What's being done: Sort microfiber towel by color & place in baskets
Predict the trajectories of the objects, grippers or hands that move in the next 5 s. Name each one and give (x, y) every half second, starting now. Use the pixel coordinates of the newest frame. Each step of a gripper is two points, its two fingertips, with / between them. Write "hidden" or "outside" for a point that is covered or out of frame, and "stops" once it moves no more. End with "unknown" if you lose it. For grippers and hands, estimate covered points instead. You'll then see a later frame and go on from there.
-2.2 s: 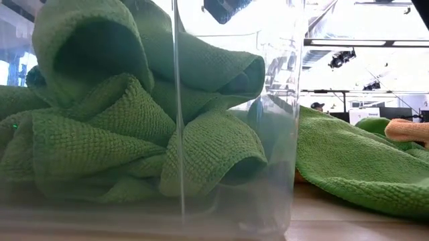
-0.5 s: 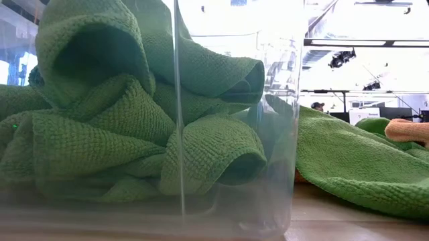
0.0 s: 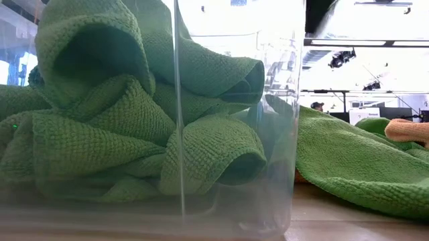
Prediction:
robot's left gripper: (109, 31)/(104, 27) (115, 34)/(112, 30) (124, 51)/(126, 45) (114, 88)/(123, 84) (87, 115)/(97, 114) (99, 95)/(100, 95) (141, 8)/(141, 8) outside outside outside (226, 50)/(226, 50)
robot's right gripper: (316, 33)/(323, 37) (347, 60)/(351, 64) (355, 92)/(360, 93) (358, 96)/(362, 97) (354, 94)/(359, 96) (353, 94)/(358, 96) (347, 91)/(352, 93) (339, 87)/(344, 90) (334, 84)/(340, 87) (332, 82)/(339, 86) (329, 84)/(336, 87)

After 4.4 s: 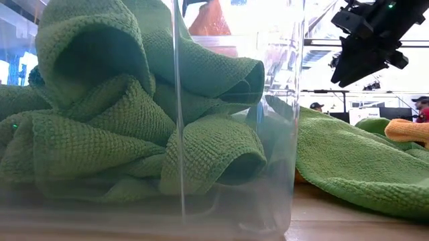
green microfiber towel: (359, 161) (359, 161) (359, 161) (359, 161) (359, 161) (359, 161) (359, 161) (359, 162) (359, 163) (348, 117) (337, 70)
robot's left gripper: outside (225, 41)/(225, 41) (222, 84)/(222, 84) (227, 99)/(227, 99) (226, 79)/(226, 80) (209, 27)/(210, 23) (167, 24)/(169, 18) (158, 20)/(160, 14) (157, 18)/(160, 12) (140, 11)/(140, 4) (108, 26)/(106, 19)
robot's right gripper: (333, 83)/(340, 87) (330, 83)/(337, 86) (329, 84)/(336, 87) (327, 83)/(334, 87) (327, 83)/(334, 87) (327, 83)/(334, 87) (322, 76)/(327, 83) (342, 94)/(327, 100) (346, 138)/(332, 140) (326, 83)/(326, 83) outside

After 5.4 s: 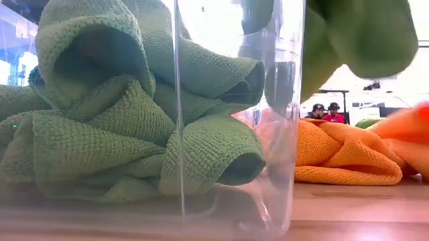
green microfiber towel: (328, 33) (248, 5) (194, 8) (144, 17) (131, 27) (117, 42) (108, 50) (96, 57) (86, 55) (84, 48) (84, 48)
clear plastic bin: (144, 114) (144, 114) (144, 114) (144, 114) (144, 114) (144, 114) (146, 110) (143, 106) (145, 105) (150, 107) (150, 107)
robot's left gripper: (100, 33)/(96, 25) (92, 29)/(88, 21) (93, 29)/(88, 21) (93, 29)/(88, 21) (85, 26)/(78, 16) (80, 24)/(73, 13) (79, 24)/(70, 13) (80, 23)/(70, 14) (80, 23)/(70, 14) (80, 23)/(70, 14) (86, 21)/(76, 12)
robot's right gripper: outside outside outside outside outside outside (89, 43)/(89, 43) (73, 98)/(73, 98) (43, 75)/(64, 89) outside outside

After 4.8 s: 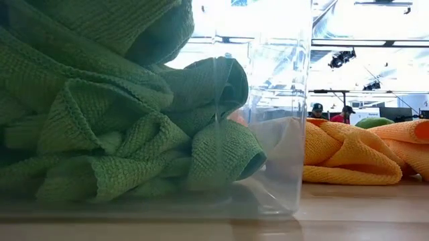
robot's left gripper: (81, 23)/(71, 14) (90, 23)/(83, 14) (39, 46)/(33, 39) (16, 78)/(11, 73) (1, 94)/outside outside outside outside (2, 7)/(2, 7) outside outside
robot's right gripper: outside outside (338, 18)/(346, 25) (343, 45)/(352, 53) (342, 46)/(350, 54) (340, 46)/(348, 55) (339, 46)/(347, 55) (339, 46)/(347, 55) (335, 46)/(342, 55) (327, 49)/(336, 56) (329, 52)/(330, 53)

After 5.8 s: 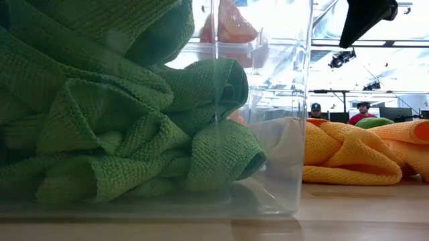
orange microfiber towel: (230, 37) (227, 94) (225, 114) stops
robot's left gripper: outside (211, 44)/(211, 44) (216, 73)/(216, 73) (225, 101)/(225, 101) (228, 104)/(228, 104) (224, 70)/(224, 71) (210, 19)/(211, 16) (180, 22)/(180, 16) (159, 15)/(160, 7) (164, 11)/(166, 3) (166, 10)/(167, 2)
robot's right gripper: (344, 48)/(344, 48) (350, 49)/(350, 49) (343, 46)/(343, 46) (343, 46)/(343, 46) (343, 47)/(343, 47) (339, 46)/(339, 46) (330, 63)/(330, 63) (340, 80)/(340, 80) (370, 90)/(370, 90) (369, 80)/(369, 80) (369, 90)/(364, 94)

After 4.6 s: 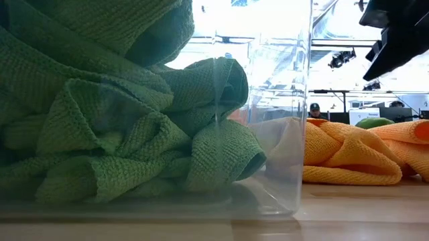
crumpled orange towel: (325, 153) (325, 153) (326, 154) (328, 157) (342, 156) (320, 46) (269, 21) (240, 37) hidden hidden hidden
robot's left gripper: (165, 10)/(167, 2) (166, 10)/(167, 2) (166, 10)/(166, 3) (166, 10)/(166, 3) (166, 10)/(165, 3) (166, 10)/(165, 4) (147, 7)/(145, 1) (141, 17)/(139, 9) (154, 5)/outside stops
robot's right gripper: (367, 79)/(367, 79) (362, 86)/(354, 93) (326, 90)/(313, 103) (315, 154)/(301, 154) (327, 162)/(326, 162) (311, 40)/(311, 40) (268, 14)/(268, 14) (235, 48)/(235, 48) (224, 97)/(224, 97) (221, 133)/(222, 133) (222, 101)/(225, 103)

